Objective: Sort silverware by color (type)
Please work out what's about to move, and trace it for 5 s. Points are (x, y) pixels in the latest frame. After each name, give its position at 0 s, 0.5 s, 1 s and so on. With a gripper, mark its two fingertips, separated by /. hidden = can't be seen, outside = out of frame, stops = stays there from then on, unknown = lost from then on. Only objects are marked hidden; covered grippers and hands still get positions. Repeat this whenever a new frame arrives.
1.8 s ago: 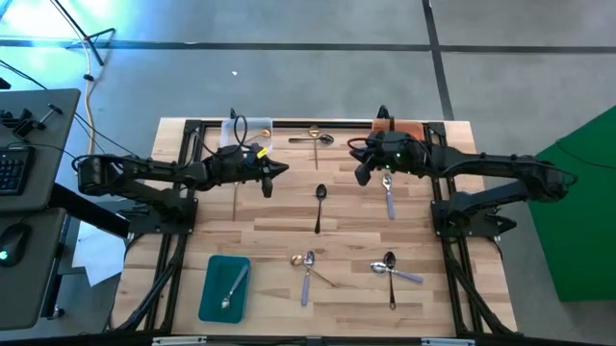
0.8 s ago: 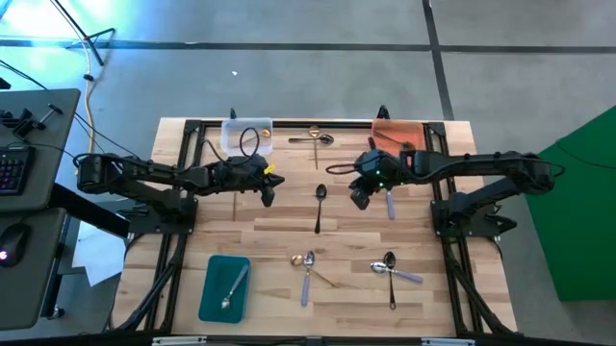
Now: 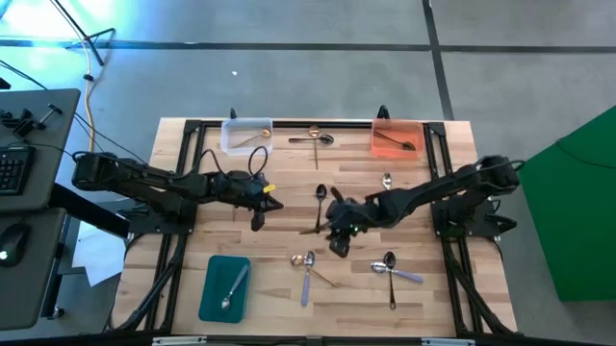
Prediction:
gold spoon: (312, 270) (312, 270) (312, 270) (315, 267) (315, 266) (315, 266) (311, 255) (285, 193) (268, 155) (266, 150) (266, 149)
silver spoon with lavender handle: (307, 277) (307, 277) (307, 277) (308, 274) (309, 273) (308, 272) (314, 267) stops
robot's left gripper: (283, 207)/(283, 207) (275, 212)/(275, 212) (270, 211)/(270, 211) (270, 212)/(270, 212) (270, 212)/(270, 212) (270, 210)/(270, 210) (268, 194)/(268, 194) (256, 172)/(256, 173) (253, 151)/(251, 156) (271, 138)/(270, 144) (274, 138)/(273, 142)
robot's right gripper: (326, 238)/(329, 230) (321, 272)/(324, 263) (313, 283)/(316, 274) (304, 276)/(307, 269) (316, 270)/(321, 263) (323, 269)/(323, 268) (320, 258)/(320, 258) (293, 197)/(293, 197) (271, 160)/(271, 160) (272, 155)/(272, 155) (272, 154)/(272, 154)

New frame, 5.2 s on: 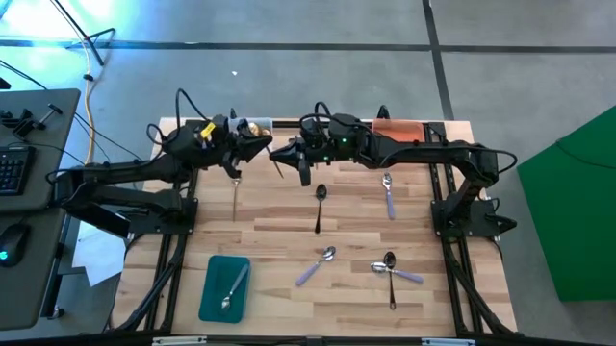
gold spoon: (266, 149) (259, 138) (248, 132) (245, 134) (248, 137) (249, 139) stops
robot's left gripper: (272, 138)/(272, 138) (270, 127)/(270, 127) (254, 127)/(254, 127) (255, 128)/(255, 128) (259, 128)/(259, 128) (259, 133)/(259, 133) (259, 135)/(259, 135) (253, 133)/(255, 136) (268, 112)/(268, 112) (265, 131)/(265, 131) (266, 140)/(266, 140)
robot's right gripper: (272, 154)/(272, 154) (274, 154)/(275, 149) (317, 147)/(317, 147) (341, 143)/(341, 143) (341, 153)/(341, 153) (345, 160)/(345, 160) (344, 147)/(344, 147) (342, 138)/(343, 137) (331, 136)/(334, 127) (326, 144)/(330, 132) (317, 139)/(321, 127)

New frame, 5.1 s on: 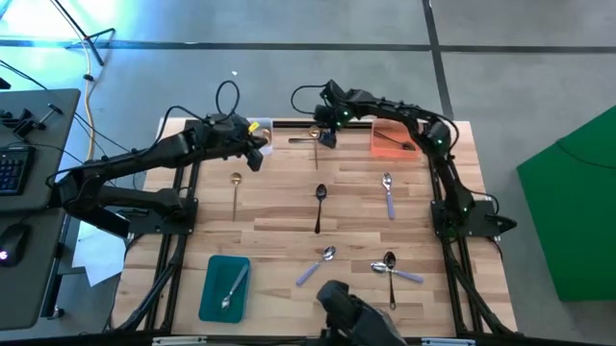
black spoon: (313, 139) (318, 139) (325, 138) (337, 129) (370, 113) (388, 133) (391, 136) (394, 138) stops
robot's left gripper: (267, 140)/(267, 140) (267, 142)/(267, 142) (267, 142)/(267, 142) (267, 142)/(267, 142) (269, 146)/(269, 146) (270, 146)/(270, 146) (270, 146)/(270, 147) (270, 146)/(270, 146) (270, 147)/(270, 147) (278, 154)/(278, 154) (283, 152)/(283, 152)
robot's right gripper: (318, 142)/(321, 130) (323, 141)/(325, 134) (327, 138)/(328, 137) (336, 132)/(336, 132) (382, 112)/(382, 112) (393, 132)/(393, 132) (399, 131)/(399, 131) (400, 134)/(400, 134) (399, 137)/(399, 137) (395, 130)/(398, 126) (386, 173)/(386, 173)

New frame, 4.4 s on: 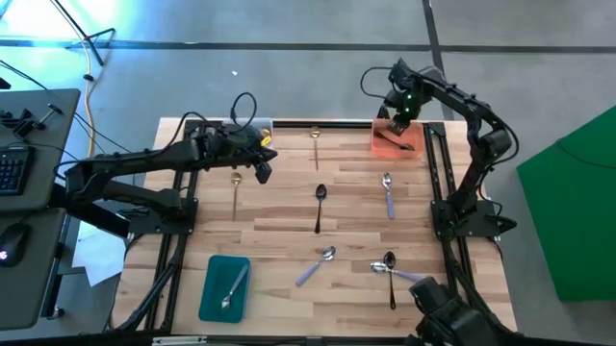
silver spoon with lavender handle: (396, 272) (396, 272) (396, 272) (396, 272) (396, 272) (396, 272) (387, 250) (377, 222) (357, 182) (345, 163) (342, 162)
robot's left gripper: (277, 153)/(277, 153) (283, 152)/(283, 152) (282, 150)/(282, 151) (282, 151)/(282, 151) (282, 152)/(282, 152) (283, 152)/(283, 152) (283, 152)/(283, 152) (287, 155)/(287, 155) (300, 153)/(301, 155) (332, 146)/(330, 152) (341, 155)/(339, 160)
robot's right gripper: (399, 128)/(402, 124) (383, 156)/(383, 156) (405, 232)/(406, 230) (400, 275)/(402, 266) (399, 279)/(401, 270) (400, 279)/(401, 276) (404, 280)/(405, 278) (388, 242)/(389, 241) (355, 185)/(355, 184) (338, 166)/(339, 165) (338, 165)/(339, 164)

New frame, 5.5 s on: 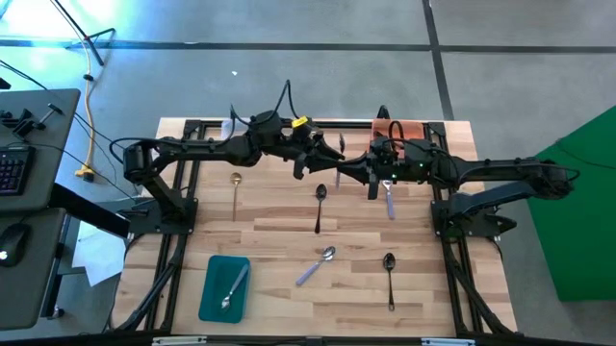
silver spoon with lavender handle: (340, 161) (340, 161) (335, 158) (307, 190) (272, 233) (238, 275) (233, 289) (236, 295) stops
robot's left gripper: (344, 159)/(342, 164) (353, 164)/(352, 165) (351, 160)/(350, 161) (321, 162)/(321, 163) (267, 209)/(268, 210) (243, 272)/(244, 272) (236, 289)/(237, 290) (232, 293)/(237, 294) (229, 287)/(233, 290) (245, 220)/(245, 220) (277, 189)/(277, 189)
robot's right gripper: (338, 166)/(339, 165) (338, 167)/(338, 166) (338, 168)/(339, 165) (341, 180)/(343, 175) (348, 164)/(348, 163) (349, 159)/(349, 159) (350, 157)/(350, 157) (350, 156)/(350, 156) (350, 156)/(350, 156) (355, 164)/(356, 164) (366, 199)/(370, 196)

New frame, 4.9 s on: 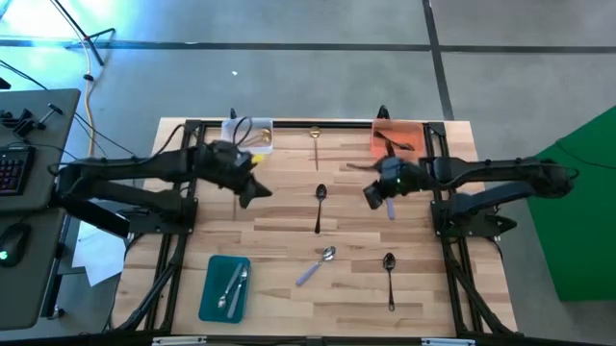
black spoon: (390, 280) (390, 280) (390, 280) (390, 280) (390, 280) (391, 248) (397, 179) (394, 144) (397, 139) stops
robot's left gripper: (271, 193)/(271, 193) (290, 172)/(290, 172) (289, 168)/(289, 168) (287, 165)/(287, 165) (285, 161)/(285, 161) (285, 156)/(285, 156) (285, 155)/(285, 155) (285, 151)/(285, 151) (284, 148)/(284, 148) (283, 146)/(283, 146) (278, 143)/(278, 143)
robot's right gripper: (364, 191)/(366, 189) (376, 237)/(383, 233) (382, 269)/(397, 267) (378, 277)/(390, 276) (386, 276)/(392, 276) (389, 253)/(389, 253) (396, 176)/(396, 176) (388, 125)/(388, 125) (394, 133)/(394, 133) (394, 136)/(396, 131) (370, 117)/(370, 117)

